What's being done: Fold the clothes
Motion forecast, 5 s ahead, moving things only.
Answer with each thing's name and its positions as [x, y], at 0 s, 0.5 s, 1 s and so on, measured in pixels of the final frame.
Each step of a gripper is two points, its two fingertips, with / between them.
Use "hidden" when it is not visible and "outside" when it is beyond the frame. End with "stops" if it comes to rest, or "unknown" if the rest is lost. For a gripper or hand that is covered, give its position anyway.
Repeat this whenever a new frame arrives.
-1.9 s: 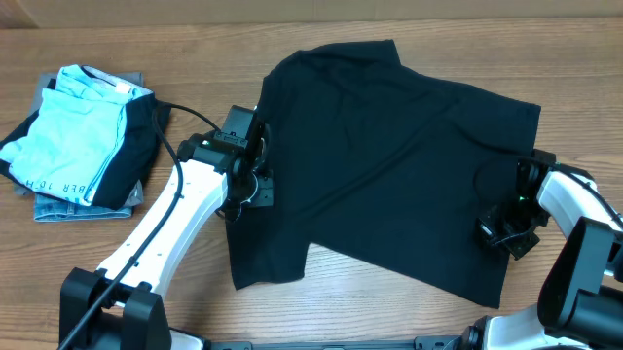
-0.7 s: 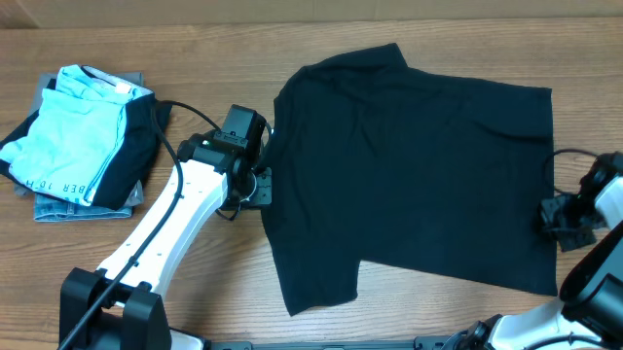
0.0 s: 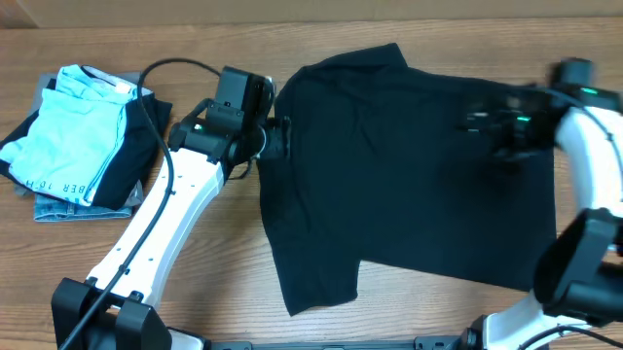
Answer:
robot's left gripper: [264, 132]/[290, 130] [283, 106]/[284, 106] [294, 99]/[294, 99] [306, 81]/[306, 81] [307, 102]/[307, 102] [294, 134]/[294, 134] [303, 160]/[303, 160] [308, 109]/[317, 110] [311, 79]/[312, 79] [290, 109]/[290, 109] [284, 131]/[285, 131]
robot's right gripper: [445, 127]/[476, 154] [416, 135]/[455, 152] stops

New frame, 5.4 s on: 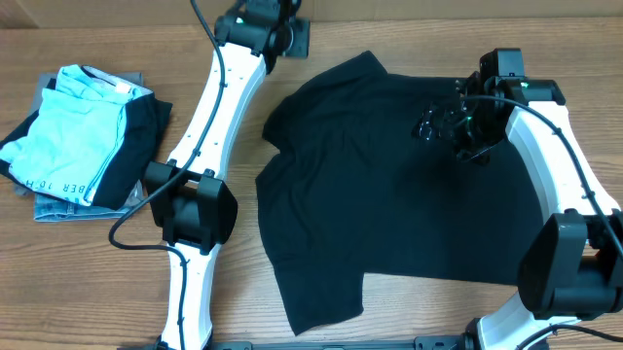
robot's left gripper: [286, 36]/[302, 36] [313, 65]/[331, 66] [323, 70]/[332, 71] [322, 72]/[324, 73] [295, 66]/[300, 66] [301, 57]/[329, 60] [317, 75]/[343, 85] [313, 70]/[325, 74] [310, 46]/[318, 48] [288, 56]/[312, 64] [296, 82]/[316, 88]

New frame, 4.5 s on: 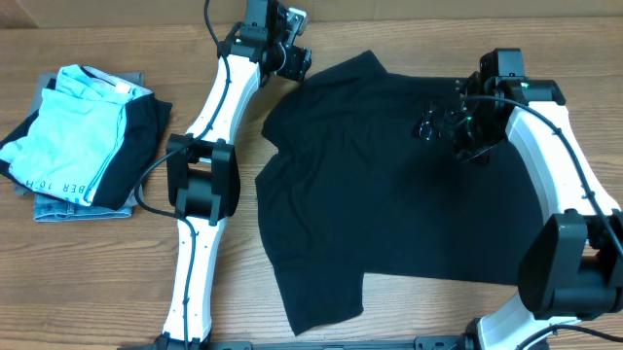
robot's left gripper: [288, 55]/[312, 62] [296, 80]/[317, 87] [293, 86]/[303, 90] [294, 63]/[302, 67] [263, 66]/[292, 71] [244, 100]/[266, 94] [268, 110]/[294, 112] [266, 112]/[282, 113] [257, 111]/[280, 113] [270, 115]/[274, 115] [257, 111]/[260, 111]

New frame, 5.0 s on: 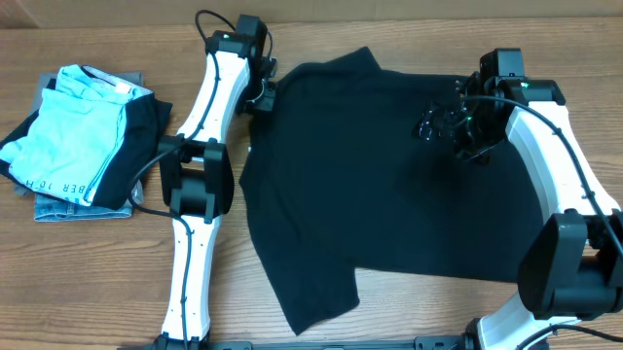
black T-shirt: [386, 179] [342, 164] [328, 159] stops
robot's left gripper: [257, 111]/[260, 111] [204, 103]/[210, 104] [175, 78]/[214, 73] [178, 48]/[232, 34] [164, 229]/[228, 220] [209, 228]/[258, 217] [203, 224]/[245, 203] [201, 223]/[242, 201] [214, 215]/[252, 194] [208, 213]/[249, 192] [201, 226]/[243, 205]
robot's right gripper: [417, 135]/[456, 152] [417, 135]/[456, 152] [417, 135]/[456, 152] [417, 135]/[456, 152] [425, 148]/[454, 160] [489, 191]/[516, 206] [483, 226]/[509, 247] [479, 221]/[496, 244] [477, 239]/[492, 261] [477, 228]/[490, 247] [480, 232]/[480, 232]

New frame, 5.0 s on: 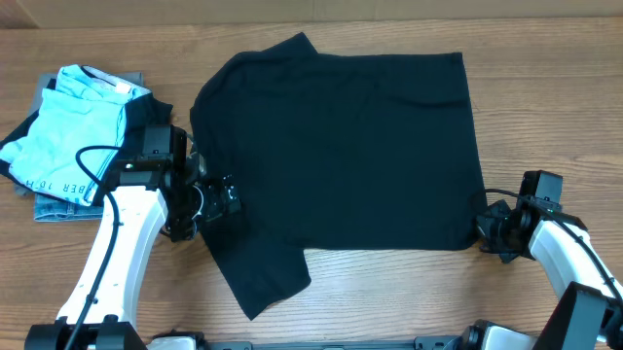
black T-shirt: [328, 159] [328, 159] [328, 159] [328, 159] [328, 159] [328, 159] [328, 161] [331, 152] [334, 143] [335, 135] [333, 130]
robot's left gripper: [201, 226]/[243, 205] [216, 267]/[257, 249] [234, 295]/[263, 285] [235, 311]/[264, 298] [239, 313]/[262, 301] [250, 314]/[250, 314] [237, 292]/[238, 292] [227, 255]/[227, 255] [232, 208]/[232, 208] [205, 170]/[205, 170] [208, 151]/[208, 151]
robot's right gripper: [480, 232]/[480, 232] [478, 231]/[478, 231] [477, 231]/[478, 231] [477, 231]/[478, 231] [477, 231]/[478, 232] [477, 231]/[477, 231] [481, 243]/[481, 243] [489, 235]/[489, 235] [504, 205]/[504, 205] [496, 193]/[496, 193] [486, 173]/[486, 174]

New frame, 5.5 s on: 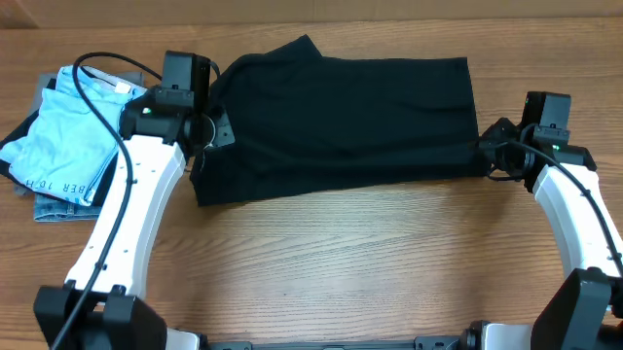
black T-shirt: [331, 125] [331, 125] [331, 125] [331, 125] [331, 125] [331, 124] [331, 124] [331, 124] [331, 124] [337, 129] [344, 135]
robot's left gripper: [214, 132]/[214, 132] [221, 130]/[221, 130] [221, 125]/[221, 125] [220, 119]/[221, 119] [194, 127]/[241, 119] [228, 146]/[228, 146] [235, 179]/[236, 179] [227, 182]/[227, 182] [218, 184]/[218, 184] [216, 176]/[216, 175] [200, 188]/[200, 188]
robot's right gripper: [492, 146]/[492, 146] [481, 133]/[481, 133] [476, 129]/[476, 129] [475, 129]/[475, 129] [461, 106]/[491, 124] [458, 153]/[458, 153] [449, 166]/[449, 166] [450, 175]/[450, 175] [454, 164]/[454, 164] [456, 163]/[456, 163] [463, 179]/[463, 179]

